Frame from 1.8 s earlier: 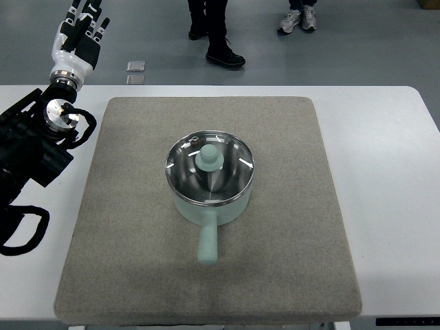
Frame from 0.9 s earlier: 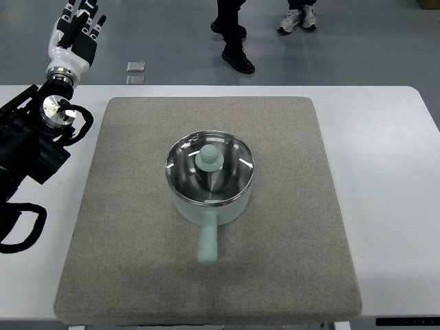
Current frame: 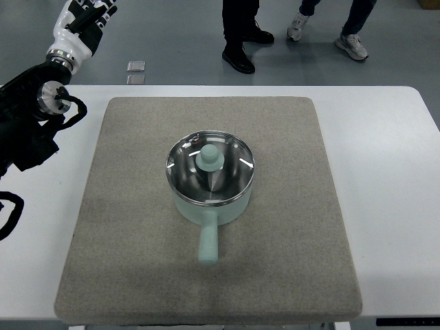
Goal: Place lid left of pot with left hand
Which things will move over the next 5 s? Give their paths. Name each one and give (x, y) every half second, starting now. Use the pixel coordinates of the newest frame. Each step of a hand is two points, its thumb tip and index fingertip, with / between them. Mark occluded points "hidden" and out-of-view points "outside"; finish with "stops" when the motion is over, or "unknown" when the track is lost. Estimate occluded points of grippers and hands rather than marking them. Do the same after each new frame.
white and black five-fingered robot hand: (105, 8)/(89, 0) (171, 16)/(156, 0) (193, 82)/(216, 37) (197, 122)/(250, 74) (190, 142)/(256, 109) (177, 157)/(242, 135) (174, 160)/(240, 146) (173, 162)/(235, 153) (179, 162)/(232, 156) (186, 162)/(227, 159) (193, 161)/(220, 162)

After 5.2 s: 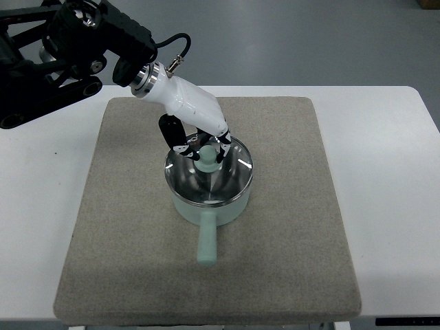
glass lid with mint green knob: (208, 168) (208, 168) (208, 167) (209, 167) (210, 167) (210, 167) (210, 167) (210, 167) (212, 161) (190, 141) (157, 134)
white and black five-fingered robot hand: (199, 159)/(218, 162) (193, 162)/(217, 163) (192, 162)/(218, 162) (194, 160)/(220, 160) (193, 162)/(235, 157) (193, 163)/(238, 157) (196, 162)/(227, 159) (200, 161)/(222, 160) (203, 152)/(222, 152) (181, 132)/(200, 130) (147, 127)/(166, 123)

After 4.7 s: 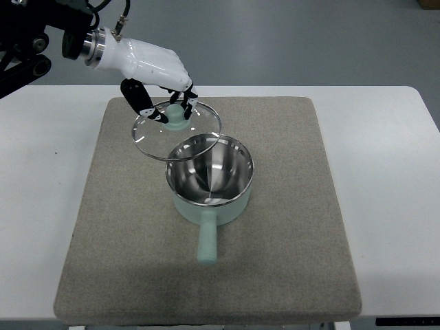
glass lid with mint green knob: (177, 130) (141, 137) (105, 145) (122, 150) (132, 153) (127, 150) (130, 150) (135, 150) stops
white and black five-fingered robot hand: (167, 122)/(186, 119) (131, 131)/(150, 126) (96, 139)/(113, 133) (112, 145)/(128, 139) (123, 149)/(138, 142) (119, 146)/(133, 139) (118, 145)/(138, 133) (118, 144)/(146, 128) (128, 122)/(156, 79) (131, 70)/(125, 23) (120, 35)/(94, 1)

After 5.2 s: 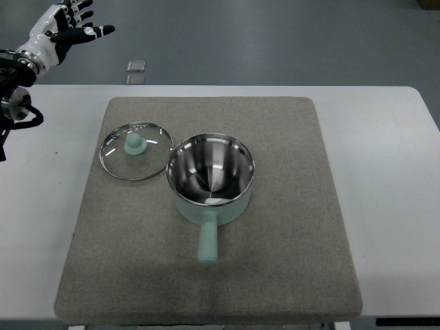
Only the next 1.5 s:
white and black five-fingered robot hand: (114, 28)/(89, 0) (111, 27)/(86, 3) (107, 25)/(84, 5) (105, 24)/(82, 7)

